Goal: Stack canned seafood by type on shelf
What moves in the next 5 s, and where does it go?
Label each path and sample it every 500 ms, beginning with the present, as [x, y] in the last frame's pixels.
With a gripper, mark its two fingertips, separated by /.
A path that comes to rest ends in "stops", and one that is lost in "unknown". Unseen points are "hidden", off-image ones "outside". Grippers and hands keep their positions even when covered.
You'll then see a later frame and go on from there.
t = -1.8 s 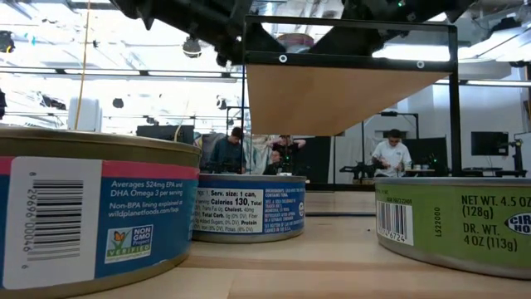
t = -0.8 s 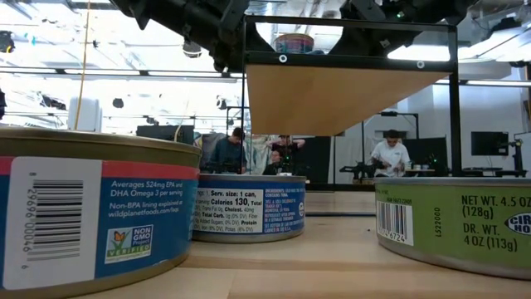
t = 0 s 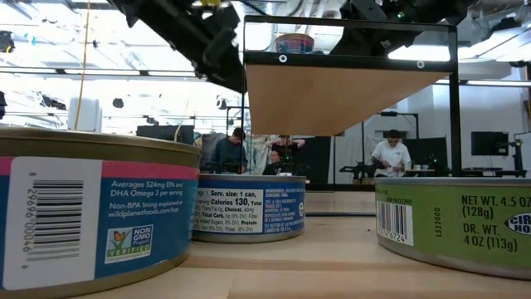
robot's left gripper: [247, 91]/[254, 90] [262, 104]/[268, 104] [271, 96]/[275, 95] [276, 89]/[280, 85] [274, 92]/[278, 88] [276, 90]/[280, 85] [274, 84]/[279, 85] [265, 96]/[272, 96] [259, 88]/[264, 89] [253, 61]/[256, 53] [240, 69]/[241, 60]
robot's right gripper: [317, 71]/[322, 85] [318, 72]/[322, 85] [316, 63]/[320, 79] [306, 75]/[311, 89] [311, 60]/[314, 75] [303, 40]/[306, 57] [309, 51]/[311, 67] [326, 63]/[333, 68] [341, 87]/[347, 88] [397, 128]/[405, 124] [417, 167]/[424, 161]

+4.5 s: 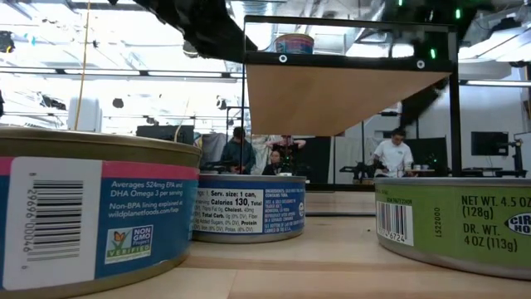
robot's left gripper: [253, 61]/[256, 53] [240, 69]/[241, 60] [228, 67]/[226, 58] [225, 71]/[223, 63] stops
robot's right gripper: [397, 128]/[405, 124] [417, 167]/[424, 161] [414, 175]/[422, 171] [419, 186]/[426, 182] [426, 183]/[432, 180] [438, 181]/[438, 177] [449, 173]/[449, 170] [449, 154]/[451, 153] [455, 172]/[460, 169] [469, 195]/[474, 193] [494, 178]/[495, 176]

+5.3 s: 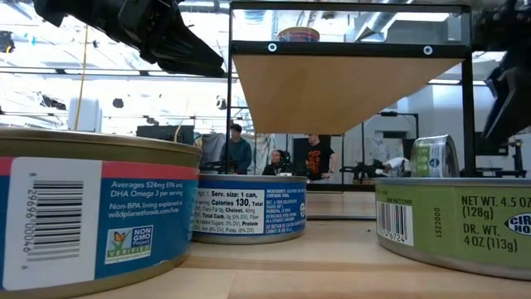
green seafood can: [435, 171] [432, 171] [434, 171] [436, 170] [431, 169] [445, 156] [429, 116] [393, 67] [357, 17] hidden hidden
robot's right gripper: [485, 143]/[479, 141] [464, 121]/[431, 128] [455, 145]/[414, 147] [473, 175]/[435, 171] [470, 171]/[447, 170] [485, 167]/[467, 168] [460, 99]/[457, 101] [418, 22]/[415, 39] outside/[384, 16] [359, 13]/[352, 49] [383, 25]/[379, 65]

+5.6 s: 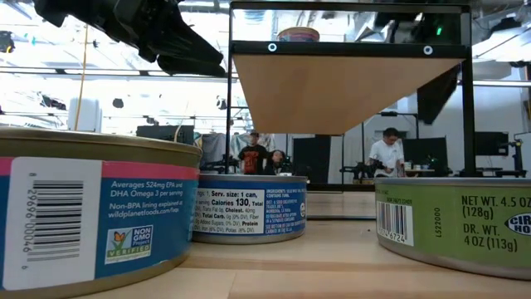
robot's right gripper: [421, 121]/[426, 124] [390, 151]/[404, 150] [397, 175]/[412, 167] [397, 171]/[411, 163] [406, 182]/[419, 171] [418, 183]/[427, 170] [423, 169]/[430, 161] [418, 168]/[424, 164] [425, 181]/[428, 179] [440, 189]/[442, 188] [434, 150]/[436, 150]

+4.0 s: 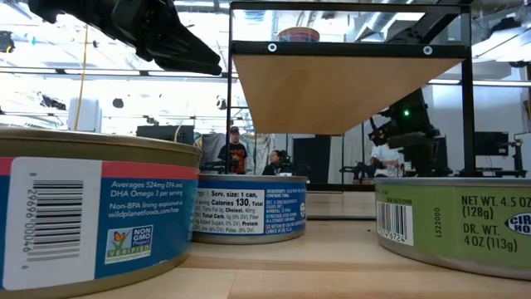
robot's right gripper: [425, 181]/[428, 179] [440, 189]/[442, 188] [434, 150]/[436, 150] [434, 155]/[436, 151] [439, 182]/[439, 172] [441, 189]/[440, 186] [452, 181]/[452, 180] [453, 157]/[453, 157] [448, 172]/[450, 170] [450, 190]/[450, 188] [450, 170]/[451, 169]

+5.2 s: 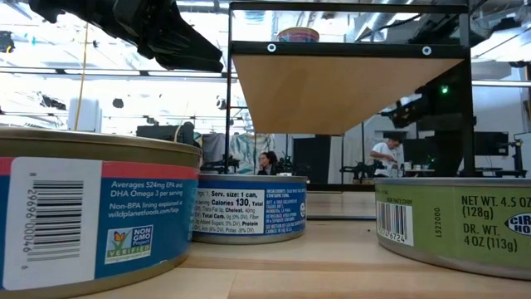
green seafood can: hidden hidden hidden hidden [433, 186] hidden hidden [465, 174] [490, 174] [517, 173] [521, 173]
black-framed wooden shelf: [344, 115] [344, 115] [344, 115] [344, 115] [344, 115] [344, 115] [344, 115] [338, 114] [334, 114] stops
robot's right gripper: [450, 178]/[451, 177] [445, 186]/[445, 186] [446, 170]/[447, 170] [450, 186]/[451, 186] [448, 188]/[448, 188] [447, 160]/[448, 160] [453, 177]/[453, 177] [455, 198]/[456, 198] [461, 195]/[461, 194] [477, 148]/[477, 147] [524, 141]/[520, 139]

